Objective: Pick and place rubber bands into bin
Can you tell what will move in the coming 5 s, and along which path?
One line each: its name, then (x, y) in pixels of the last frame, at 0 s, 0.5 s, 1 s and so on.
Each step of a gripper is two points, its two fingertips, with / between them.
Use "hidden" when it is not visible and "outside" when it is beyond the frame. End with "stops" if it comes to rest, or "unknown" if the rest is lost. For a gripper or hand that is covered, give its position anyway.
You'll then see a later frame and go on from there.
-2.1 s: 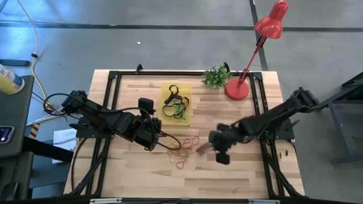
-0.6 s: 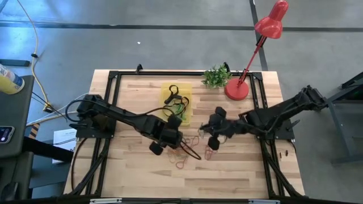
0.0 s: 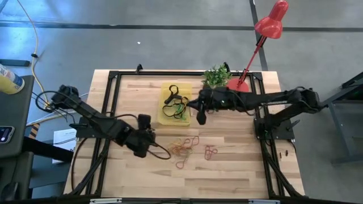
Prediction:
green rubber band: (186, 108) (179, 108) (179, 112) stops
robot's left gripper: (154, 130)/(153, 138) (152, 135)/(152, 142) (153, 133)/(153, 141) (153, 134)/(153, 141) (159, 139)/(158, 147) (166, 141)/(166, 148) (166, 140)/(166, 146) (167, 144)/(167, 150) (169, 144)/(170, 150) (170, 145)/(171, 147) (171, 145)/(171, 145)
robot's right gripper: (186, 105)/(186, 105) (177, 101)/(177, 101) (177, 107)/(179, 103) (181, 125)/(181, 119) (189, 141)/(189, 136) (195, 144)/(195, 138) (201, 140)/(202, 134) (205, 141)/(206, 136) stops

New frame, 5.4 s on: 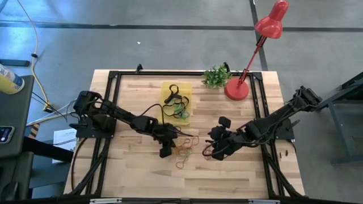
yellow rubber band: (176, 144) (175, 143) (174, 140) (173, 125) (175, 106) (175, 107) (175, 108) (175, 108) (176, 109) hidden hidden
robot's left gripper: (175, 147)/(175, 147) (175, 142)/(175, 142) (175, 135)/(175, 135) (172, 121)/(172, 121) (168, 104)/(168, 104) (173, 103)/(173, 103) (175, 105)/(175, 105) (175, 104)/(175, 105) (175, 102)/(175, 107) (182, 106)/(181, 114) (183, 118)/(180, 125)
robot's right gripper: (206, 140)/(207, 135) (206, 139)/(208, 133) (206, 138)/(207, 133) (205, 135)/(207, 130) (202, 133)/(204, 128) (202, 133)/(204, 128) (202, 133)/(203, 127) (201, 132)/(203, 127) (201, 131)/(203, 126) (202, 132)/(205, 128) (204, 130)/(208, 128)

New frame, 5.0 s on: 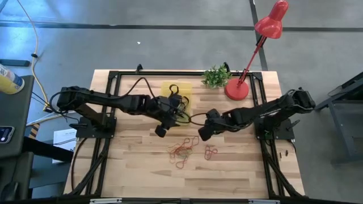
twisted red rubber band: (210, 152) (210, 152) (210, 152) (210, 152) (210, 152) (210, 152) (210, 152) hidden hidden hidden (204, 146)
robot's left gripper: (183, 118)/(180, 125) (185, 122)/(181, 129) (178, 131)/(174, 137) (177, 128)/(175, 136) (176, 125)/(175, 133) stops
robot's right gripper: (204, 130)/(208, 128) (206, 125)/(210, 123) (201, 134)/(204, 131) (214, 149)/(215, 143) (212, 157)/(213, 152) (211, 158)/(211, 152) (206, 159)/(206, 154) (206, 157)/(206, 152) (206, 155)/(207, 153) (207, 154)/(207, 154) (203, 145)/(203, 145)

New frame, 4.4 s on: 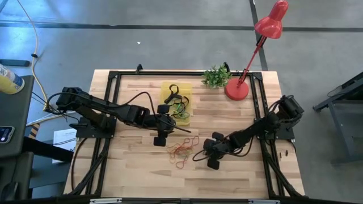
twisted red rubber band: hidden (205, 148) (201, 135) (200, 124) (194, 109) (188, 103) (181, 105) (181, 111) hidden hidden hidden
robot's left gripper: (174, 124)/(174, 131) (174, 124)/(174, 131) (173, 123)/(173, 131) (167, 126)/(167, 134) (157, 128)/(156, 136) (155, 126)/(155, 134) (155, 124)/(155, 132) (154, 125)/(155, 133) (155, 125)/(156, 133) (156, 128)/(156, 136) (158, 137)/(158, 145)
robot's right gripper: (207, 154)/(207, 154) (204, 148)/(204, 148) (203, 132)/(203, 132) (200, 121)/(200, 121) (195, 108)/(195, 108) (189, 100)/(189, 100) (182, 99)/(182, 99) (181, 106)/(182, 104) (182, 111)/(185, 108) (175, 111)/(177, 105) (186, 132)/(186, 126)

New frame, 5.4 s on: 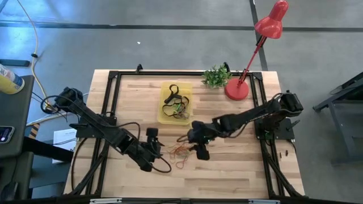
robot's left gripper: (164, 146)/(163, 154) (170, 152)/(168, 160) (178, 148)/(177, 155) (178, 149)/(178, 152) (180, 148)/(179, 152) (180, 149)/(179, 153) (179, 150)/(178, 151) (181, 151)/(181, 151) (190, 150)/(190, 150) (183, 152)/(181, 155) (185, 150)/(182, 154)
robot's right gripper: (189, 149)/(188, 144) (191, 154)/(191, 148) (202, 151)/(203, 146) (204, 151)/(205, 145) (202, 149)/(203, 143) stops

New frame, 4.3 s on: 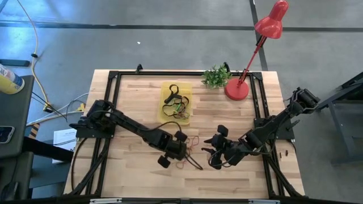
red rubber band: (182, 160) (182, 160) (182, 160) hidden hidden hidden hidden hidden (183, 106) stops
robot's left gripper: (180, 152)/(179, 153) (184, 149)/(181, 154) (183, 150)/(181, 153) (182, 151)/(181, 152) (185, 150)/(185, 150) (191, 141)/(191, 141) (183, 118)/(183, 118) (181, 97)/(181, 97) (175, 99)/(175, 99) (177, 103)/(175, 107) (177, 105)/(174, 112)
robot's right gripper: (202, 148)/(203, 143) (202, 148)/(204, 142) (202, 147)/(203, 141) (202, 147)/(203, 141) (202, 147)/(203, 141) (202, 147)/(203, 141) (202, 147)/(204, 141) (202, 146)/(204, 140) (202, 145)/(203, 140) (201, 142)/(203, 137) (202, 140)/(203, 135)

